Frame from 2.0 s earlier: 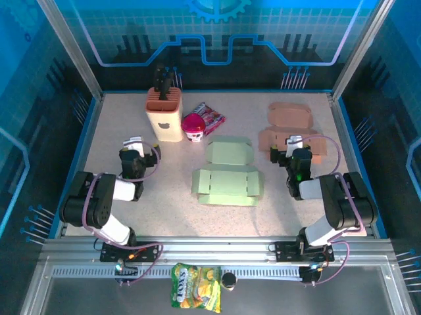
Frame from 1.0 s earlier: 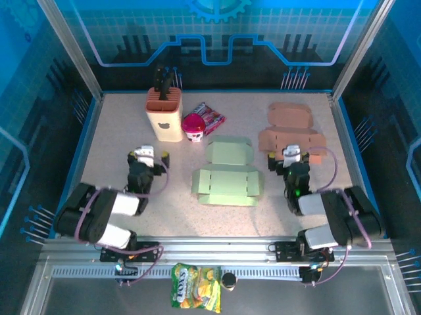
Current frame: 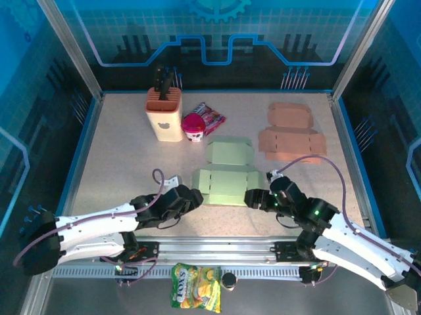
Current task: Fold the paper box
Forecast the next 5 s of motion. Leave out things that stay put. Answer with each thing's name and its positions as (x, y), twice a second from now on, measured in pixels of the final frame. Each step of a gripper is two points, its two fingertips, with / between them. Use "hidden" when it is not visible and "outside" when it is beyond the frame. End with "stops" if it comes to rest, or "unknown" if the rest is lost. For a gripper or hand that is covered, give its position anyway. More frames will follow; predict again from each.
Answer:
light green paper box: (228, 173) (228, 173) (229, 173) (229, 172) (231, 171) (233, 170) (235, 168) (236, 165) (243, 159) (248, 158) (235, 156)
robot's left gripper: (188, 202)/(199, 196) (195, 199)/(201, 190) (197, 196)/(202, 188) (198, 193)/(201, 188) (202, 188)/(202, 188) (205, 184)/(205, 184) (210, 184)/(210, 184) (212, 185)/(212, 185) (208, 188)/(218, 179) (176, 179)/(191, 172) (170, 182)/(188, 176)
robot's right gripper: (247, 195)/(261, 196) (244, 197)/(258, 200) (242, 197)/(255, 200) (241, 199)/(253, 203) (238, 203)/(249, 210) (234, 198)/(241, 208) (235, 192)/(239, 202) (241, 186)/(242, 190) (246, 174)/(246, 174) (255, 153)/(255, 153) (232, 159)/(232, 159)

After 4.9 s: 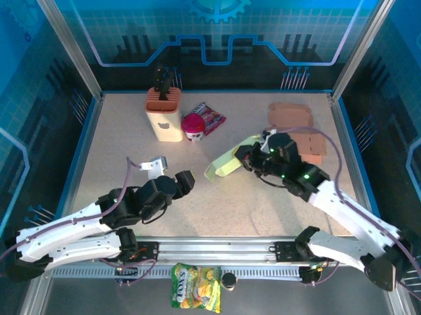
light green paper box: (237, 156) (227, 156) (241, 169) (241, 175) (240, 181) stops
robot's left gripper: (173, 181)/(190, 175) (165, 182)/(182, 176) (165, 186)/(182, 180) (171, 188)/(188, 183) (175, 192)/(190, 191) (183, 187)/(197, 189) (192, 184)/(205, 189) (199, 183)/(210, 187) (200, 185)/(212, 189) (205, 185)/(213, 188) (208, 183)/(216, 186)
robot's right gripper: (234, 153)/(234, 153) (227, 155)/(227, 155) (234, 156)/(234, 156) (239, 167)/(239, 167) (226, 162)/(226, 162) (227, 161)/(227, 161) (227, 163)/(227, 163) stops

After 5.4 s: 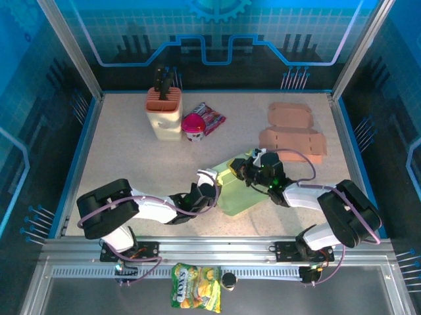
light green paper box: (240, 184) (240, 185) (239, 186) (236, 186) (228, 181) (218, 173) (211, 170) stops
robot's left gripper: (211, 181)/(218, 184) (210, 180)/(218, 182) (210, 178)/(217, 181) (212, 177)/(213, 177) (206, 172)/(207, 172) (192, 161)/(192, 161) (191, 166)/(191, 166) (192, 165)/(193, 165) stops
robot's right gripper: (229, 164)/(229, 164) (231, 165)/(231, 165) (230, 165)/(230, 165) (231, 164)/(231, 164) (231, 154)/(239, 165) (260, 148)/(265, 151) (249, 151)/(254, 157) (236, 149)/(239, 159) (230, 147)/(232, 158) (239, 156)/(245, 162) (249, 143)/(255, 144)

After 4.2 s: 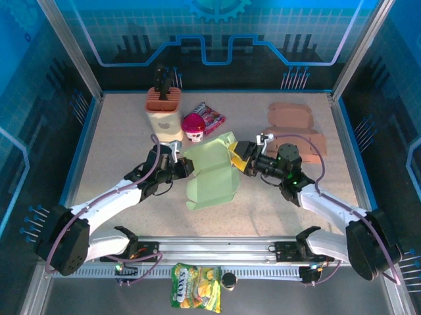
robot's right gripper: (230, 148)/(233, 158) (249, 153)/(254, 157) (243, 145)/(249, 145) (234, 148)/(240, 146) (234, 149)/(240, 146) (239, 145)/(248, 142) (231, 150)/(238, 148) (224, 151)/(231, 148) (228, 147)/(229, 147) (227, 148)/(230, 146) (229, 143)/(229, 142)

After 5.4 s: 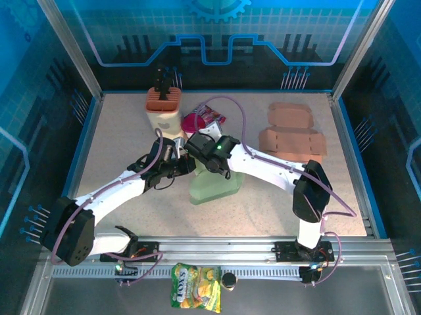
light green paper box: (214, 170) (214, 173) (215, 183) (215, 184) (214, 184) (215, 185) (216, 186) (223, 183) (230, 176) (228, 173) (225, 174)
robot's left gripper: (195, 164)/(195, 164) (196, 166)/(196, 166) (200, 175)/(200, 175) (200, 174)/(202, 173) (199, 175)/(202, 174) (202, 174)/(202, 174) (193, 178)/(201, 176) (184, 174)/(199, 170) (182, 179)/(195, 176) (192, 193)/(203, 191) (204, 192)/(215, 191)
robot's right gripper: (229, 145)/(232, 143) (230, 148)/(231, 148) (231, 158)/(232, 158) (231, 158)/(232, 158) (231, 158)/(232, 158) (231, 158)/(232, 158) (231, 160)/(232, 160) (240, 163)/(240, 162) (253, 175)/(254, 175) (251, 189)/(251, 190) (241, 188)/(249, 201)

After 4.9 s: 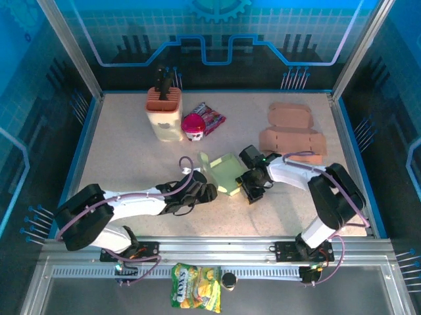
light green paper box: (224, 174) (228, 174) (230, 173) (230, 173) (230, 172) (235, 171) (240, 177) (242, 176) (240, 173) (238, 171) (238, 170)
robot's left gripper: (204, 193)/(214, 191) (205, 186)/(217, 184) (206, 181)/(218, 179) (206, 180)/(219, 178) (205, 181)/(218, 179) (196, 178)/(211, 176) (182, 181)/(198, 180) (185, 186)/(200, 186) (197, 181)/(213, 183) (200, 175)/(215, 179) (202, 171)/(215, 175)
robot's right gripper: (241, 188)/(247, 199) (238, 165)/(250, 174) (216, 157)/(229, 155) (216, 163)/(223, 161) (218, 161)/(218, 161) (228, 155)/(228, 155) (243, 150)/(243, 150) (246, 150)/(246, 151) (245, 151)/(246, 154) (251, 135)/(257, 147) (269, 137)/(274, 144)

